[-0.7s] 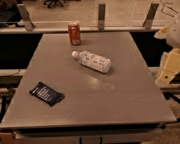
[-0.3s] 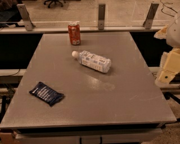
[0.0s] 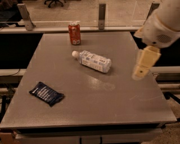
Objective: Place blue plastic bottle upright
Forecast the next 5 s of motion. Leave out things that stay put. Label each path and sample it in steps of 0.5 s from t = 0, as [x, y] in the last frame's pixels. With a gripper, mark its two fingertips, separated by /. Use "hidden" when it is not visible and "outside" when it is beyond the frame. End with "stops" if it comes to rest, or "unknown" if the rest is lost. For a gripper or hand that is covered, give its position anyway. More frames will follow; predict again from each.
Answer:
clear plastic bottle with blue-white label: [93, 62] [93, 62] [93, 62] [93, 62] [93, 62] [93, 62] [93, 61] [101, 52] [112, 47] [122, 43] [127, 44]
robot gripper: [136, 78]/[135, 35] [111, 72]/[113, 33] [93, 68]/[98, 35] [81, 67]/[87, 40] [77, 69]/[85, 44] [78, 69]/[84, 50] [80, 65]/[85, 53] [87, 54]/[91, 43] [98, 46]/[101, 36] [110, 41]/[113, 31] [118, 40]/[121, 32]

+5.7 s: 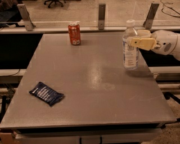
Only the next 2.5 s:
clear plastic bottle with blue-white label: [130, 46] [131, 51] [130, 54] [129, 56] [128, 58] [128, 58]
robot gripper: [127, 41]/[130, 33] [130, 46]/[133, 38] [130, 50]/[133, 41] [129, 53]/[131, 43] [127, 58]/[130, 46] [143, 68]/[137, 42]

